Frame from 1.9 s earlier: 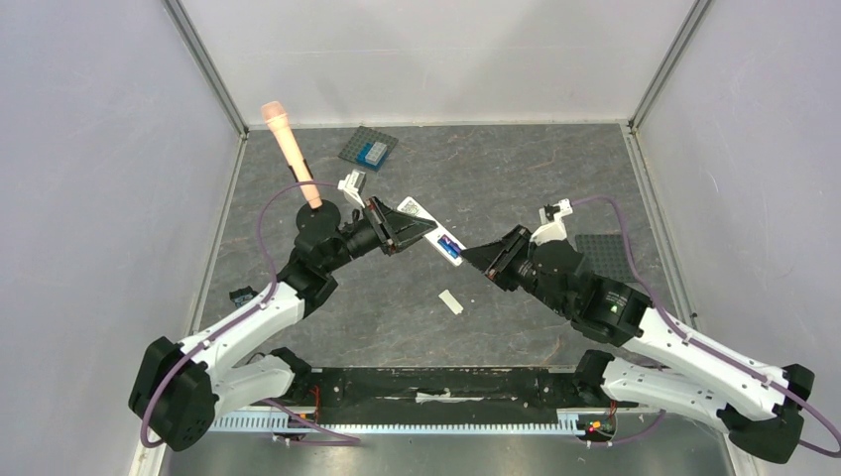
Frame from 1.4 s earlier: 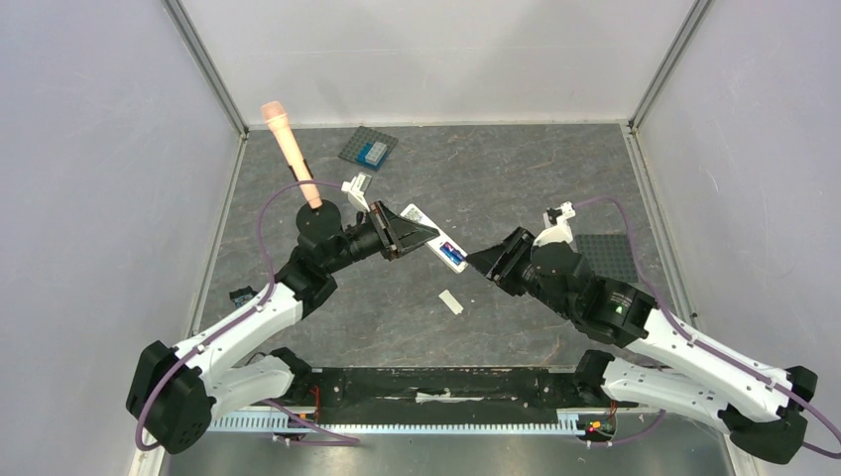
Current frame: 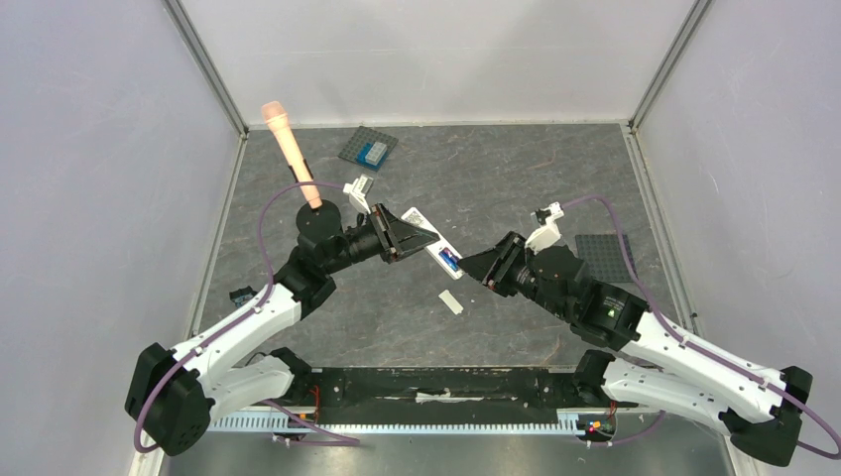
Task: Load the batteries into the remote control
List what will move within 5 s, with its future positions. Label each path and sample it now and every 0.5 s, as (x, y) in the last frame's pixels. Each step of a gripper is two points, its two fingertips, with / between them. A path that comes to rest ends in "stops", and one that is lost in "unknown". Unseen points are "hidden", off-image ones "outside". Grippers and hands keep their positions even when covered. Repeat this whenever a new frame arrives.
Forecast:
white remote control: (432, 243) (414, 254) (398, 274) (392, 292) (390, 297) (386, 297) stops
robot's left gripper: (437, 238)/(438, 236) (415, 246)/(418, 245) (392, 266)/(396, 264) (389, 295)/(393, 292) (387, 287)/(390, 284) (376, 299)/(382, 289) (371, 304)/(378, 291) (363, 316)/(371, 301) (362, 316)/(370, 301) (369, 304)/(379, 292) (382, 296)/(393, 287)
robot's right gripper: (458, 261)/(466, 265) (477, 255)/(497, 259) (451, 307)/(477, 297) (436, 311)/(459, 293) (439, 305)/(462, 290) (436, 305)/(458, 291) (435, 302)/(453, 289) (435, 300)/(449, 290) (437, 295)/(445, 289) (438, 292)/(446, 287) (451, 282)/(461, 279)

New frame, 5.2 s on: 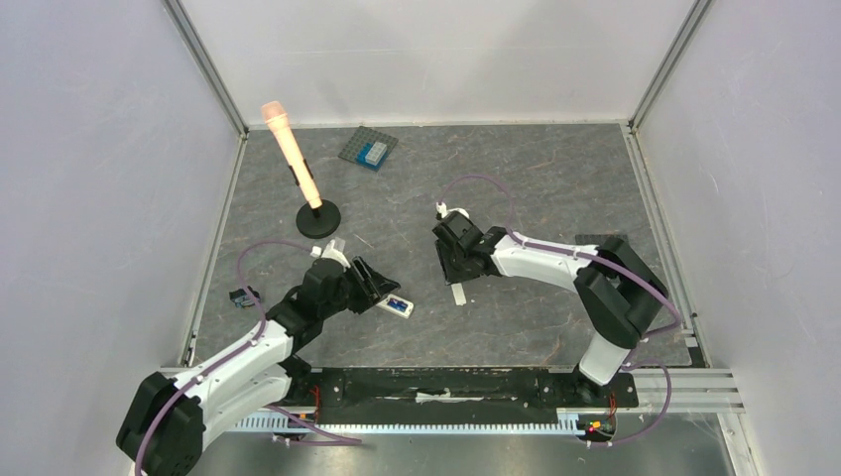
white battery cover: (459, 293) (459, 293) (459, 293) (459, 293) (459, 293) (459, 293) (457, 291) (452, 288) (445, 289) stops
robot's left gripper: (387, 293)/(398, 284) (390, 290)/(401, 283) (390, 289)/(401, 282) (392, 289)/(403, 283) (392, 290)/(403, 283) (392, 289)/(404, 283) (401, 290)/(412, 286) (415, 298)/(427, 297) (428, 291)/(441, 292) (438, 287)/(443, 288) (440, 289)/(440, 289)
robot's right gripper: (448, 278)/(459, 275) (448, 281)/(469, 275) (449, 279)/(463, 274) (449, 279)/(463, 274) (450, 281)/(464, 277) (452, 280)/(460, 278) (453, 280)/(461, 278) (447, 269)/(455, 268) (441, 273)/(449, 272) (437, 273)/(446, 273) (433, 268)/(455, 272)

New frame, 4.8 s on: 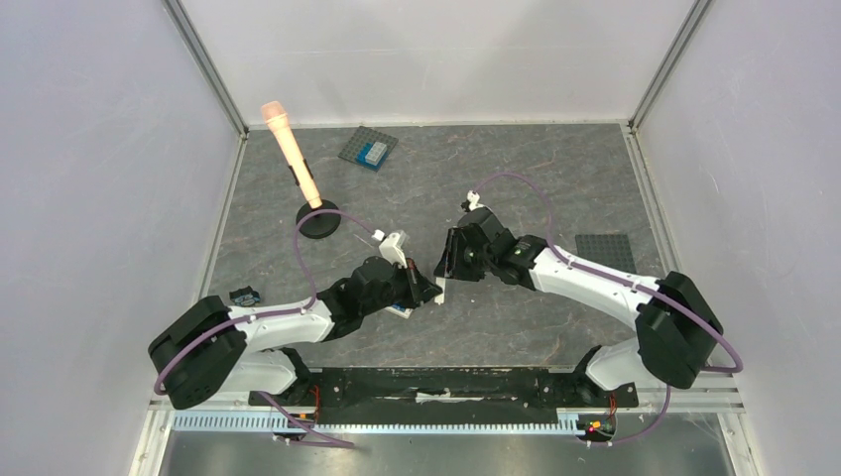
white battery cover: (439, 291) hidden hidden (435, 266) (436, 265) (448, 293) (413, 311) (399, 302) stops
robot's left gripper: (441, 288)/(441, 288) (435, 272)/(435, 272) (433, 259)/(433, 259) (437, 263)/(437, 263) (424, 249)/(438, 273) (380, 272)/(412, 287) (357, 292)/(383, 283) (349, 298)/(370, 285) (347, 296)/(368, 285) (348, 297)/(369, 286) (362, 291)/(375, 284)
robot's right gripper: (436, 272)/(448, 273) (442, 258)/(462, 267) (441, 252)/(449, 266) (441, 259)/(445, 267) (444, 265)/(444, 265) (451, 296)/(452, 296) (417, 312)/(418, 312) (401, 298)/(401, 299) (404, 300)/(404, 301) stops

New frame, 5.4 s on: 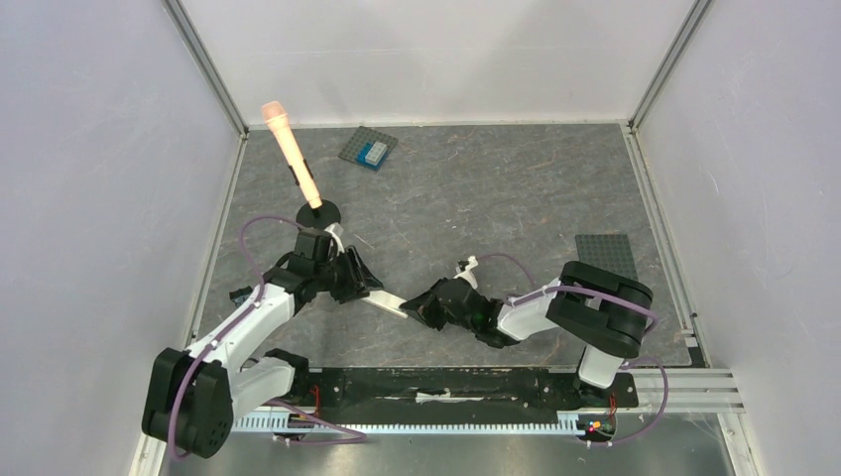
robot's left gripper: (370, 292)/(381, 285) (384, 286)/(393, 281) (387, 294)/(396, 289) (389, 296)/(397, 291) (388, 295)/(396, 290) (389, 295)/(397, 291) (389, 295)/(397, 291) (389, 296)/(397, 292) (385, 295)/(394, 290) (360, 265)/(374, 260) (332, 267)/(349, 262)
robot's right gripper: (402, 307)/(403, 308) (400, 306)/(402, 308) (398, 306)/(402, 309) (393, 302)/(403, 308) (396, 305)/(407, 312) (404, 311)/(413, 316) (409, 310)/(411, 311) (407, 310)/(408, 311) (404, 311)/(407, 312) (395, 290)/(413, 296) (377, 299)/(404, 276)

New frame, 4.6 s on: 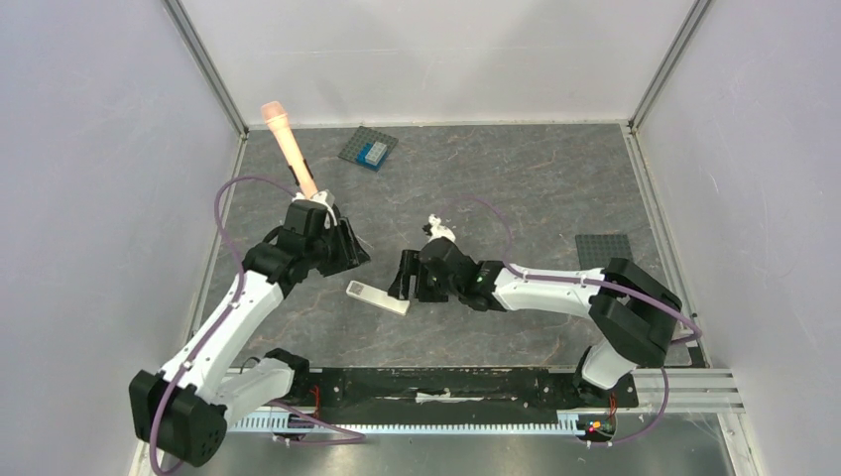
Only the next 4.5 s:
white remote control: (378, 297) (377, 297) (383, 290) (394, 282) (392, 278) (382, 280) (370, 284) (362, 286) (369, 283) (369, 283)
robot's left gripper: (352, 263)/(368, 258) (326, 267)/(344, 261) (321, 272)/(340, 266) (364, 276)/(379, 270) (382, 253)/(395, 248) (389, 254)/(396, 249) (355, 270)/(367, 263) (351, 274)/(364, 270) (356, 274)/(383, 270) (337, 265)/(365, 259)
robot's right gripper: (391, 291)/(416, 292) (380, 306)/(404, 281) (390, 298)/(399, 288) (406, 289)/(415, 288) (393, 285)/(395, 289) (392, 282)/(396, 292) (427, 273)/(456, 280) (467, 279)/(501, 282) (482, 281)/(517, 283) (515, 252)/(554, 260)

